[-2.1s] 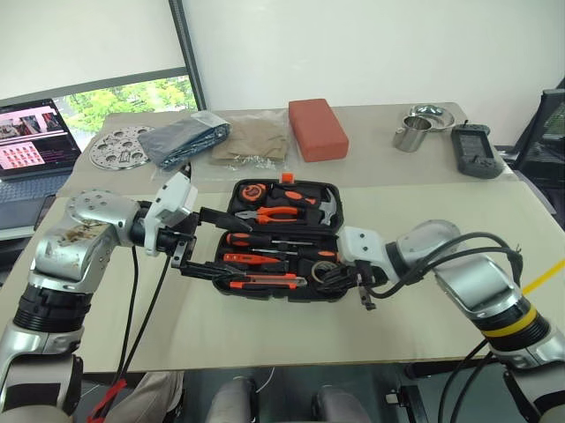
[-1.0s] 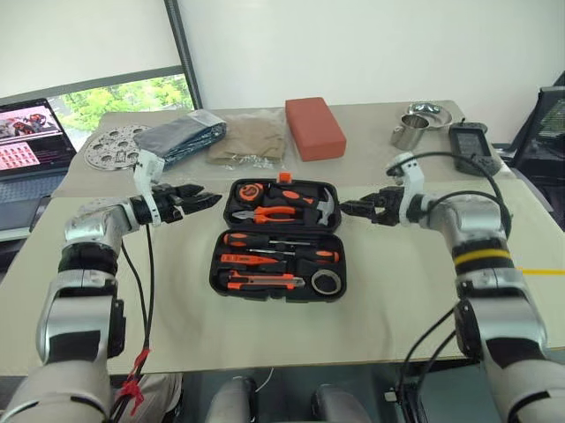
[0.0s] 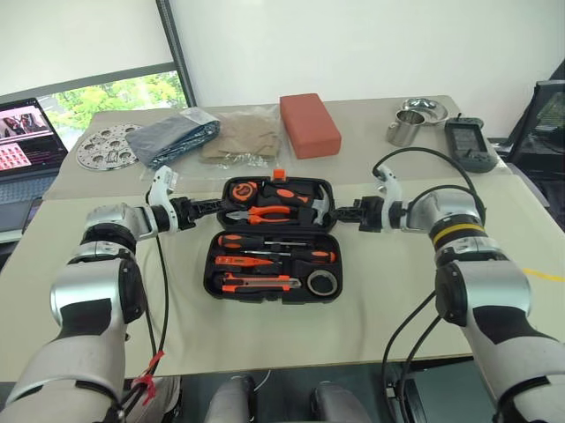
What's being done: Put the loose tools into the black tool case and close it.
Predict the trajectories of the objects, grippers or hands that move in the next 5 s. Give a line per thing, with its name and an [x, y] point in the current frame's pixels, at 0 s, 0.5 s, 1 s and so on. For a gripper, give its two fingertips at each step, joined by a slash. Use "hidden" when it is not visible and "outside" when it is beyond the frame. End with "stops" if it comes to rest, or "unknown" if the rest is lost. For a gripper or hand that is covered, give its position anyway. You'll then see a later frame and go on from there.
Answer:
black tool case: [275, 241] [270, 241] [272, 237] [274, 227] [270, 221] [269, 222] [267, 222] [266, 230] [270, 248] stops
roll of black tape: [322, 283] [319, 284] [322, 280] [324, 272] [318, 270] [315, 271] [311, 272] [309, 272] hidden hidden hidden
left gripper: [226, 205]/[222, 204] [223, 209]/[220, 206] [220, 209]/[217, 206] [217, 203]/[213, 201] [215, 196]/[208, 193] [212, 197]/[207, 194] [211, 198]/[207, 194] [198, 217]/[194, 205] [168, 261]/[166, 228] [210, 237]/[198, 204] [264, 212]/[253, 181]
right gripper: [328, 214]/[331, 211] [324, 214]/[327, 211] [324, 208]/[327, 206] [325, 200]/[329, 197] [327, 200]/[332, 197] [327, 203]/[332, 200] [327, 207]/[331, 204] [338, 224]/[342, 213] [366, 265]/[373, 235] [343, 285]/[351, 264] [307, 295]/[312, 291]

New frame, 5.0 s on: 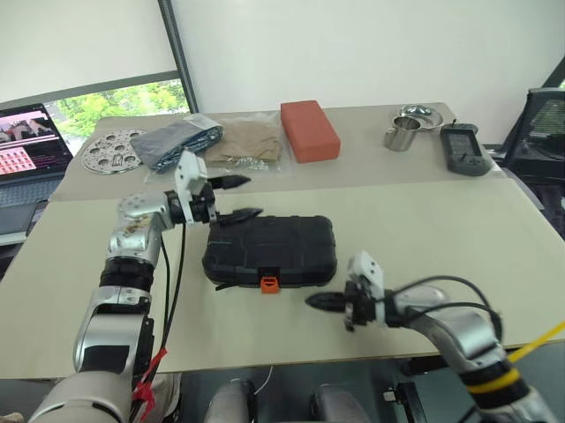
black tool case: [269, 251] [272, 224] stops
left gripper: [263, 210]/[252, 179] [278, 240]/[268, 209] [282, 232]/[269, 204] [284, 227]/[269, 201] [282, 222]/[266, 197] stops
right gripper: [305, 301]/[310, 298] [328, 221]/[334, 217] [287, 266]/[307, 250] [281, 257]/[299, 246] [281, 255]/[296, 246] [282, 254]/[295, 246] [282, 252]/[296, 245] [281, 251]/[296, 244] [281, 250]/[296, 243] [281, 253]/[296, 245] [281, 256]/[296, 247]

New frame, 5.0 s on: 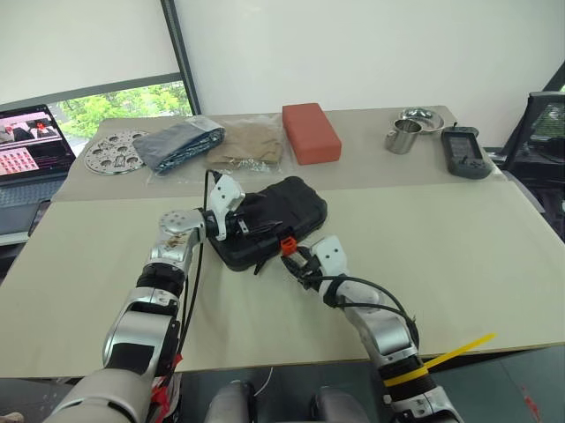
right gripper: [281, 256]/[296, 248] [281, 254]/[296, 246] [282, 253]/[297, 245] [281, 249]/[299, 239] [280, 246]/[305, 229] [289, 252]/[297, 247] [285, 248]/[290, 246] [286, 245]/[290, 243] [279, 237]/[283, 235] [271, 227]/[275, 225] [286, 234]/[291, 232]

